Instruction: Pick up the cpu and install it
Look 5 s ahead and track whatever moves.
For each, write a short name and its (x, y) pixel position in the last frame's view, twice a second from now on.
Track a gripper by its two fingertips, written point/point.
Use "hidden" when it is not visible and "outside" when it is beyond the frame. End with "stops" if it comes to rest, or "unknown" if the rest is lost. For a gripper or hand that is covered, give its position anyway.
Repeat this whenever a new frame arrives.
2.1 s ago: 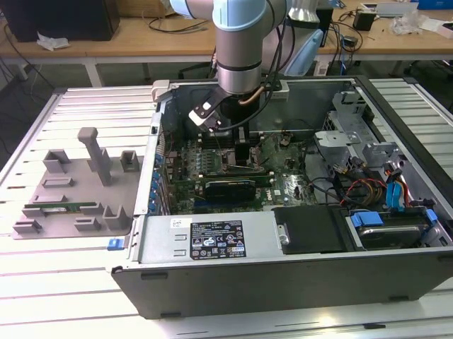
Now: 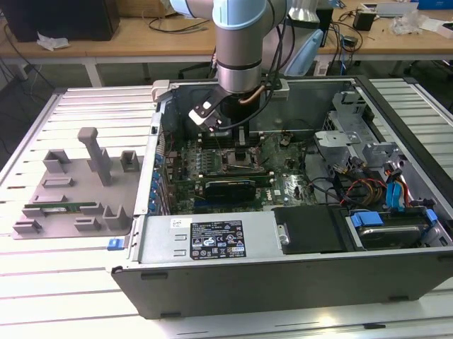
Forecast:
gripper: (240, 158)/(240, 158) (240, 159)/(240, 159) (240, 159)/(240, 159) (240, 160)/(240, 160) (240, 160)/(240, 160) (240, 159)/(240, 159) (241, 153)/(241, 153) (241, 147)/(241, 147) stops

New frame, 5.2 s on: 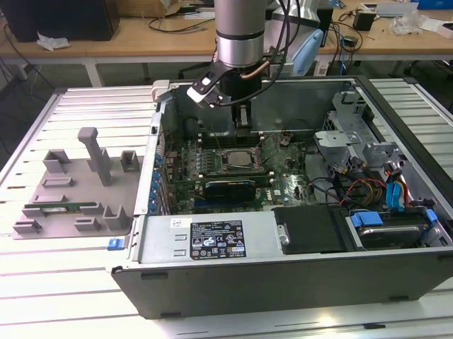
gripper: (242, 143)/(242, 143) (242, 141)/(242, 141) (242, 139)/(242, 139) (244, 139)/(244, 139) (250, 139)/(250, 139) (250, 138)/(250, 137) (251, 135)/(251, 134) (251, 134)/(251, 134) (255, 134)/(255, 134) (262, 134)/(262, 134) (268, 134)/(268, 134)

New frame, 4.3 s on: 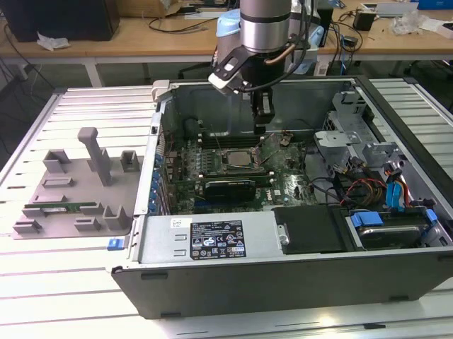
metal CPU socket load plate: (269, 149) (269, 149) (269, 149) (269, 149) (269, 149) (269, 149) (269, 149) (269, 149) (264, 151) (256, 153) (247, 156)
gripper: (260, 134)/(260, 134) (266, 134)/(266, 134) (273, 134)/(273, 134) (280, 134)/(280, 134) (286, 135)/(286, 134) (287, 141)/(287, 141) (285, 144)/(285, 144) (285, 145)/(285, 145) (284, 145)/(284, 145) (274, 145)/(274, 145) (262, 145)/(262, 145)

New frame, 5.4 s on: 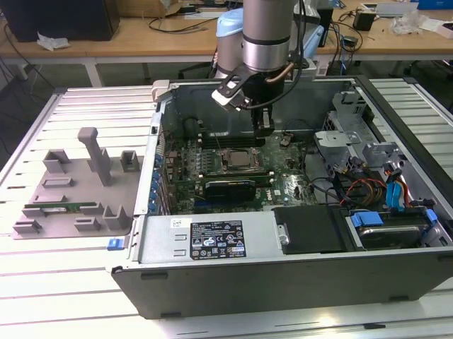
gripper: (259, 146)/(259, 145) (259, 146)/(259, 145) (256, 148)/(256, 148) (250, 151)/(250, 151) (244, 152)/(244, 152) stops

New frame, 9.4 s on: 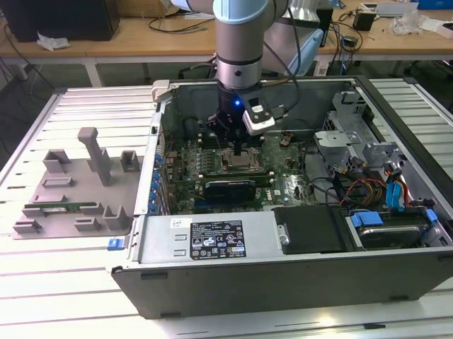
gripper: (239, 154)/(238, 154) (237, 155)/(237, 155) (236, 156)/(236, 156) (236, 157)/(235, 157) (233, 157)/(233, 157) (231, 158)/(231, 158) (228, 160)/(228, 160) (227, 161)/(227, 161) (227, 155)/(227, 155) (237, 151)/(236, 151) (242, 151)/(241, 151)

